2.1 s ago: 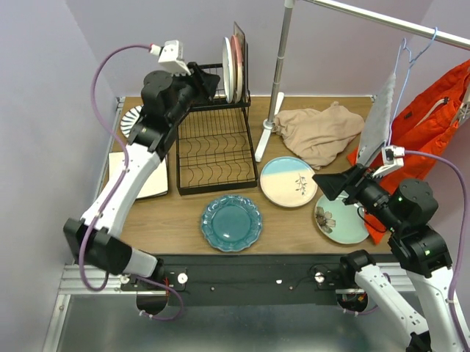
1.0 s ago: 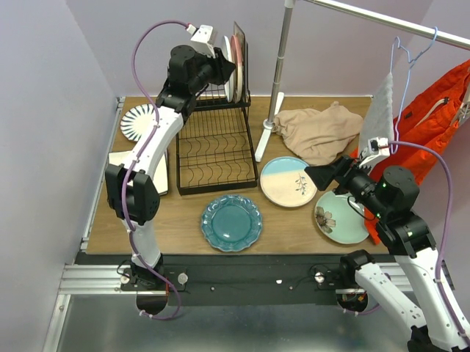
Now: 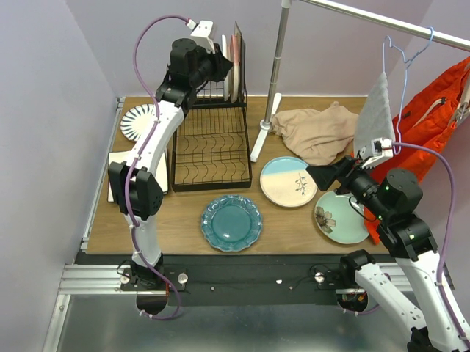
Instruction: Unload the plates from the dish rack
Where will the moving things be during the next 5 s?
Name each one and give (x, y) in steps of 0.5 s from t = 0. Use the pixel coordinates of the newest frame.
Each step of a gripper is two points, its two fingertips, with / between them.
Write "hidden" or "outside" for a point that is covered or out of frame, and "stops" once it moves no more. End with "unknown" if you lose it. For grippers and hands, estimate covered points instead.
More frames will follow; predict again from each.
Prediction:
white plate with watermelon pattern: (225, 68) (225, 66) (218, 64) (200, 68) (182, 73) (156, 81) (131, 89) (130, 98) (135, 107) (135, 113) (136, 114)
robot's left gripper: (228, 62)/(230, 63) (227, 57)/(229, 57) (222, 50)/(223, 50) (213, 45)/(214, 45) (183, 45)/(185, 45) (143, 44)/(144, 44) (135, 60)/(137, 60) (143, 78)/(144, 78) (144, 84)/(145, 84) (145, 95)/(146, 95) (146, 95)/(148, 95)
robot's right gripper: (308, 166)/(327, 166) (310, 166)/(328, 166) (313, 167)/(330, 167) (313, 168)/(331, 168) (316, 168)/(333, 168) (319, 173)/(336, 172) (321, 172)/(339, 171) (319, 172)/(339, 172) (318, 172)/(338, 172) (315, 173)/(335, 174) (313, 174)/(334, 175)

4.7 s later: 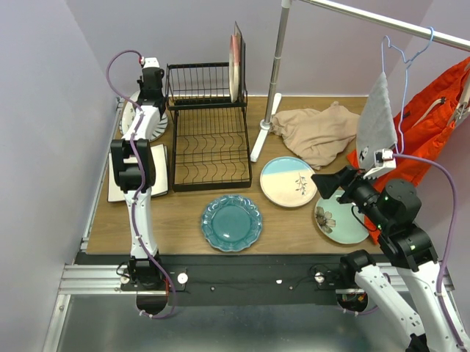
white plate with watermelon pattern: (136, 114) (136, 114) (136, 115) (137, 116) (139, 117) (143, 118) stops
robot's left gripper: (146, 95)/(147, 95) (147, 96)/(148, 95) (151, 97)/(152, 96) (153, 97)/(154, 97) (155, 97)/(156, 96) (161, 102)/(163, 101) (162, 105)/(164, 104) (148, 120)/(150, 118) (132, 127)/(134, 125) (126, 131)/(128, 130) (123, 132)/(125, 130)

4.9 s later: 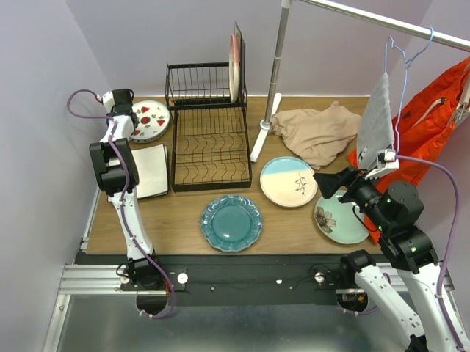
robot's left gripper: (124, 131)/(126, 130) (120, 131)/(123, 129) (107, 72)/(120, 65) (201, 58)/(213, 62) (222, 62)/(231, 66) (231, 68)/(239, 72) (233, 68)/(241, 71) (235, 69)/(241, 71) (232, 68)/(240, 70) (236, 70)/(239, 71) (239, 70)/(240, 70)

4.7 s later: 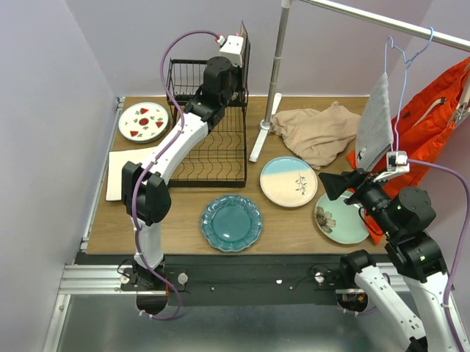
pink and cream plate: (236, 66) (233, 66) (231, 65) (228, 64) (230, 55) (228, 40) (204, 32) (216, 85) (241, 147) (258, 169) (266, 178)
robot's left gripper: (240, 70)/(240, 70) (239, 70)/(240, 70) (232, 67)/(233, 67) (230, 63)/(231, 63) (230, 56)/(231, 56) (225, 43)/(227, 43) (203, 43)/(205, 44) (211, 99)/(213, 100) (251, 175)/(252, 177) (265, 193)/(266, 195) (272, 205)/(272, 206)
robot's right gripper: (322, 172)/(343, 171) (322, 172)/(343, 171) (325, 169)/(347, 169) (326, 169)/(348, 169) (326, 170)/(348, 169) (326, 170)/(348, 169) (326, 170)/(347, 170) (314, 175)/(330, 177) (305, 163)/(321, 169) (291, 163)/(304, 168) (285, 171)/(292, 175)

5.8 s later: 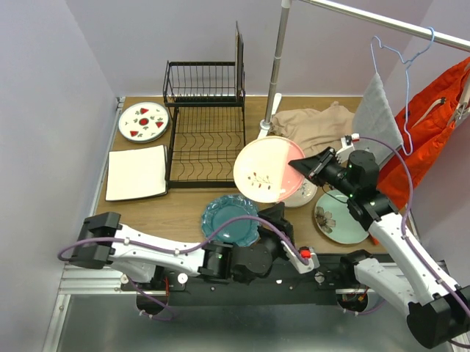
pink and cream plate: (269, 169) (283, 169) (288, 174) (288, 175) (289, 178) (291, 183) (292, 186) (292, 186) (290, 185) (289, 183) (289, 180)
blue wire hanger with gray cloth: (380, 117) (380, 118) (380, 117) (379, 117) (379, 114) (380, 110) (381, 107) (382, 105) (383, 107) (383, 109) (383, 111)
robot's left gripper: (285, 206)/(293, 226) (258, 142)/(279, 164) (215, 125)/(236, 138) (201, 125)/(224, 137) stops
robot's right gripper: (291, 162)/(293, 164) (301, 164)/(303, 165) (307, 167)/(310, 168) (305, 168)/(308, 170) (308, 173)/(313, 177) (311, 183)/(318, 189) (314, 188)/(322, 195) (314, 190)/(322, 195) (314, 185)/(322, 190) (314, 184)/(321, 188) (314, 177)/(321, 180)

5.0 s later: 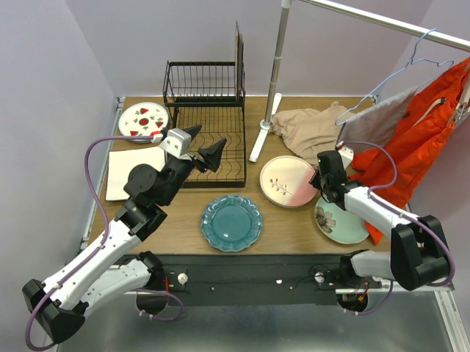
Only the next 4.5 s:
robot's left gripper: (203, 126)/(226, 138) (203, 126)/(226, 138) (202, 125)/(226, 138) (204, 126)/(228, 137) (201, 92)/(229, 104) (212, 47)/(227, 53) (230, 46)/(242, 53) (238, 61)/(249, 67) (241, 59)/(248, 63) (241, 59)/(248, 62)
robot's right gripper: (314, 177)/(321, 180) (309, 178)/(314, 180) (305, 186)/(309, 188) (305, 188)/(309, 189) (295, 169)/(311, 172) (295, 167)/(315, 168) stops

